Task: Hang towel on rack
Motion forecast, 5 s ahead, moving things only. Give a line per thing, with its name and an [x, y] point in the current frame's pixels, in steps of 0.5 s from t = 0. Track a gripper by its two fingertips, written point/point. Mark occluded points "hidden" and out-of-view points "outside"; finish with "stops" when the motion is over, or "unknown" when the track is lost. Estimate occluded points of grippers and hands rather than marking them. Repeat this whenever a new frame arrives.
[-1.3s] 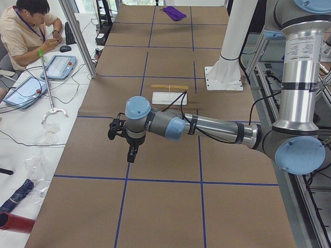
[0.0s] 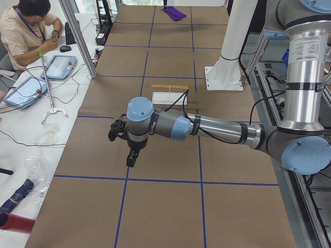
purple towel: [174, 13] [174, 13] [174, 13] [174, 14] [174, 14] [174, 15] [174, 15] [174, 17] [172, 20] [169, 25] [166, 33]
robot's left gripper: [132, 164]/[139, 148] [132, 164]/[140, 147] [133, 163]/[140, 146] [133, 164]/[141, 147] [133, 164]/[141, 147] [133, 163]/[141, 147] [133, 164]/[140, 147] [132, 165]/[139, 148] [132, 154]/[139, 137] [138, 124]/[142, 109] [146, 86]/[143, 72]
robot's right gripper: [166, 10]/[166, 6] [174, 12]/[173, 7] [177, 17]/[176, 13] [179, 20]/[178, 16] [179, 23]/[177, 20] [177, 24]/[176, 21] [178, 21]/[178, 21] [177, 16]/[177, 16] [171, 10]/[171, 10] [163, 13]/[163, 13] [160, 23]/[160, 23]

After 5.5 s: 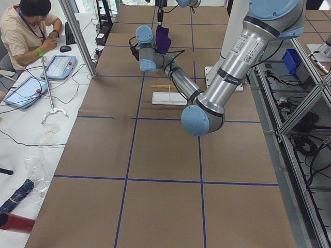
purple towel: [163, 40] [163, 47] [163, 53] [164, 55] [163, 55] [162, 56] [162, 60] [164, 71] [167, 80] [170, 89] [170, 91]
robot's left gripper: [156, 60]/[150, 48] [157, 50]/[149, 39] [160, 47]/[151, 37] [163, 46]/[155, 36] [161, 43]/[159, 41] [160, 42]/[160, 42] [162, 47]/[162, 47] [170, 65]/[170, 65] [169, 82]/[169, 82] [164, 92]/[164, 91] [158, 104]/[158, 95]
robot's right gripper: [160, 29]/[160, 29] [163, 34]/[163, 34] [164, 37]/[164, 37] [164, 38]/[164, 38] [164, 38]/[164, 38] [164, 39]/[164, 38] [164, 33]/[162, 33] [162, 23]/[160, 23] [159, 21]/[158, 21] [158, 21]/[158, 21] [156, 21]/[157, 20]

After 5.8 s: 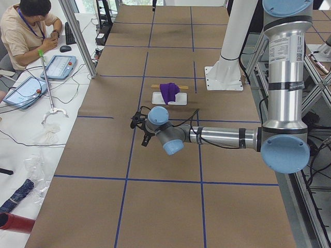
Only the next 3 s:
robot's left gripper: [143, 144]/[150, 130] [130, 173]/[140, 158] [128, 174]/[135, 156] [140, 178]/[145, 160] [143, 175]/[147, 157] [140, 166]/[146, 148] [137, 161]/[143, 144]
robot's right gripper: [155, 11]/[156, 8] [159, 6]/[159, 2] [162, 3]/outside stops

